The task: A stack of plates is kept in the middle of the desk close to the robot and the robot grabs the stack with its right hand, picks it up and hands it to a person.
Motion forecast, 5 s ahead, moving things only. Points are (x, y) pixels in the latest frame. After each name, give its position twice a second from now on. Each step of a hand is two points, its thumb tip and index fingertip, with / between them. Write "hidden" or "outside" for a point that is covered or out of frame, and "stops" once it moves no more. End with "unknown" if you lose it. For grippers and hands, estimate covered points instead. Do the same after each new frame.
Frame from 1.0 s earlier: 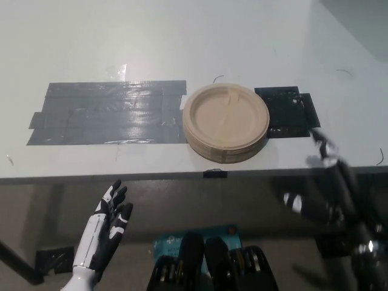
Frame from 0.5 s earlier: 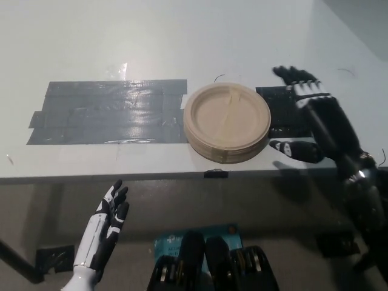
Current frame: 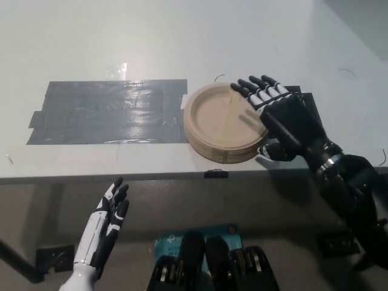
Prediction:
stack of beige paper plates: (226, 123) (226, 123) (226, 123) (226, 123) (226, 123) (226, 123) (215, 113) (216, 105) (228, 86) (223, 61) (221, 63)
left robot hand: (126, 201)/(121, 179) (127, 196)/(122, 172) (128, 194)/(124, 171) (129, 192)/(124, 169) (133, 193)/(125, 169) (132, 192)/(125, 169) (135, 191)/(127, 167) (138, 190)/(130, 165) (137, 186)/(130, 162) (142, 186)/(130, 160) (147, 188)/(132, 161)
right robot hand: (258, 150)/(232, 85) (256, 168)/(222, 112) (256, 171)/(220, 116) (255, 162)/(219, 108) (255, 160)/(220, 105) (254, 158)/(223, 110) (239, 150)/(216, 117) (219, 145)/(211, 117) (221, 126)/(219, 98) (218, 107)/(218, 77) (216, 107)/(215, 78)
human hand: outside outside outside outside outside outside outside outside outside (263, 15)/(252, 5) (234, 35)/(212, 22)

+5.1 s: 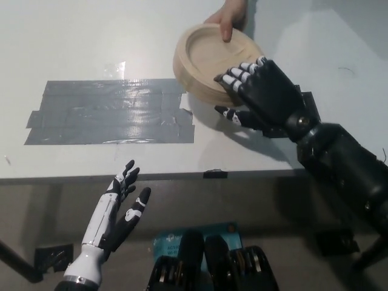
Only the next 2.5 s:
left robot hand: (147, 189)/(133, 161) (147, 191)/(133, 164) (147, 190)/(133, 164) (148, 194)/(133, 168) (141, 202)/(131, 180) (130, 203)/(128, 188)
right robot hand: (215, 108)/(215, 79) (211, 94)/(202, 48) (219, 116)/(209, 51) (240, 174)/(239, 97) (250, 243)/(266, 166) (235, 256)/(268, 189)

